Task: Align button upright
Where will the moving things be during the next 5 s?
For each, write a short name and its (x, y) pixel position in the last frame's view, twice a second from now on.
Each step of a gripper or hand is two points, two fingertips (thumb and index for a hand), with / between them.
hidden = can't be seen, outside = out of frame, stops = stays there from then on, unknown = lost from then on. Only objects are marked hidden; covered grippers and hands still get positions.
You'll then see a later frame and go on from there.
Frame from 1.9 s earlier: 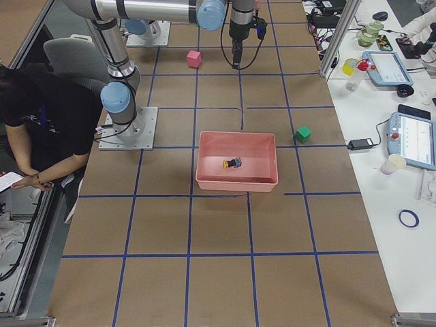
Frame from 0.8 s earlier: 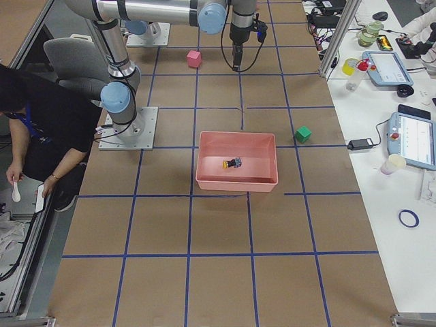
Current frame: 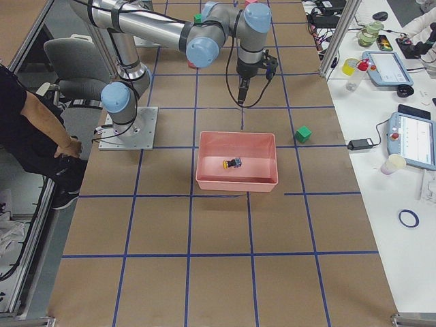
yellow-capped black push button: (232, 163) (232, 163) (232, 163) (232, 163) (234, 163) (235, 162) (241, 152) (252, 118) (256, 96) (256, 84) (256, 71)
hand on the right: (56, 156)/(69, 157) (37, 180)/(48, 182) (22, 200)/(29, 203) (39, 195)/(38, 202) outside outside outside outside outside outside outside
robot's right gripper: (243, 86)/(240, 102) (249, 121)/(247, 138) (245, 143)/(242, 159) (240, 151)/(236, 167) (238, 154)/(235, 170) (238, 160)/(237, 167) (246, 150)/(244, 158) (255, 118)/(255, 125) (266, 80)/(267, 86) (264, 66)/(265, 71) (260, 65)/(261, 70)

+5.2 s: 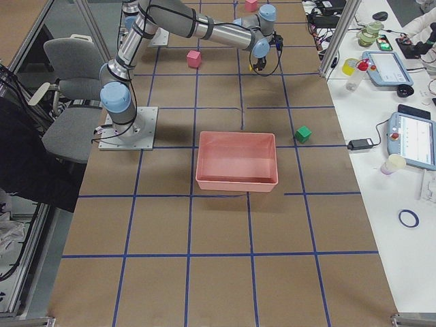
robot's left gripper: outside outside outside (239, 9)/(240, 18) (237, 30)/(238, 39) (240, 47)/(241, 56) (246, 59)/(247, 67) (247, 64)/(249, 71) (250, 66)/(251, 72) (251, 67)/(252, 71) (257, 60)/(258, 64)
robot's right gripper: (259, 65)/(260, 70) (258, 67)/(259, 73) (258, 57)/(260, 69) (258, 58)/(261, 70) (252, 60)/(253, 73) (239, 51)/(239, 65) (237, 49)/(238, 63) stops

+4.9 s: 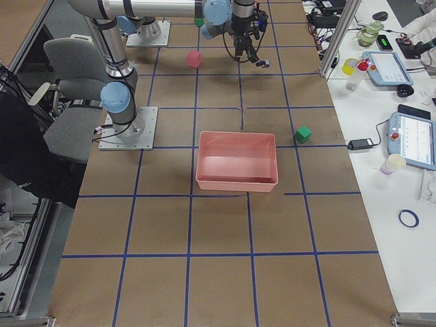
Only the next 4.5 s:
yellow-capped black push button: (262, 63) (250, 59) (244, 61) (242, 64) (241, 67) stops
robot's left gripper: (257, 62)/(258, 66) (246, 55)/(248, 58) (238, 56)/(243, 59) (240, 59)/(246, 61) (237, 64)/(243, 65) (236, 64)/(243, 66) (237, 55)/(250, 59) (234, 28)/(245, 32) outside/(231, 6) outside

